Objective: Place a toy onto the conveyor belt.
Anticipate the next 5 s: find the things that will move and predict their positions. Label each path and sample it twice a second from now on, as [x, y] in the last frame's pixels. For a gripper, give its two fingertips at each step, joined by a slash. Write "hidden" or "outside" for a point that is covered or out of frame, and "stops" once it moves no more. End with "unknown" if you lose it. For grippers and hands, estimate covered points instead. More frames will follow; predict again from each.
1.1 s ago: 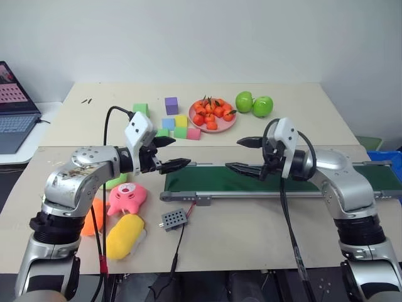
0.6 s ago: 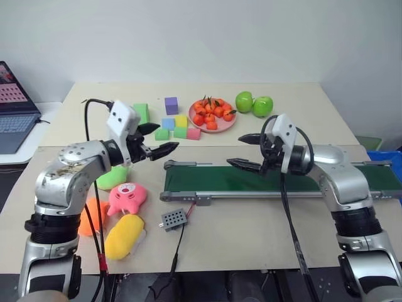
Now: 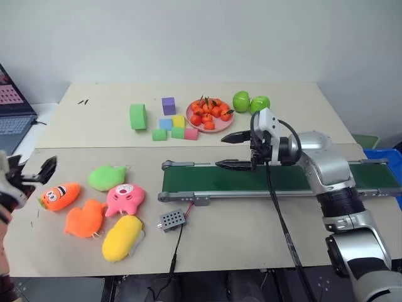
orange carrot plush toy: [60, 196] [58, 198] [55, 198] [50, 195] [51, 195] [53, 195] [55, 196] [80, 116] [170, 157] [175, 175] [183, 177]
left gripper: [21, 157]/[57, 157] [31, 180]/[59, 177] [48, 188]/[69, 192] [48, 187]/[61, 207] [49, 192]/[62, 201] [51, 196]/[63, 196] [54, 193]/[55, 198] [73, 115]/[79, 118] [165, 149]/[169, 155] [171, 165]/[175, 172] [178, 162]/[183, 180]
right gripper: [220, 140]/[215, 164] [212, 137]/[209, 163] [209, 134]/[207, 162] [211, 134]/[209, 162] [210, 134]/[208, 162] [210, 133]/[207, 161] [210, 133]/[207, 161] [212, 132]/[209, 160] [220, 129]/[215, 158] [227, 128]/[220, 157] [231, 131]/[225, 160]

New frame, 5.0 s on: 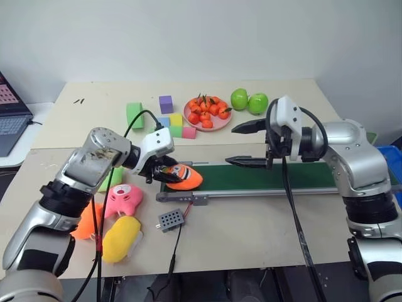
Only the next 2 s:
orange carrot plush toy: [183, 177] [216, 177] [254, 176] [293, 176] [315, 175]
left gripper: [178, 162]/[183, 180] [193, 130]/[201, 155] [185, 117]/[196, 142] [176, 108]/[191, 133] [173, 103]/[190, 128]
right gripper: [231, 131]/[225, 160] [233, 129]/[227, 158] [241, 130]/[236, 159] [248, 130]/[243, 158] [252, 128]/[247, 157]

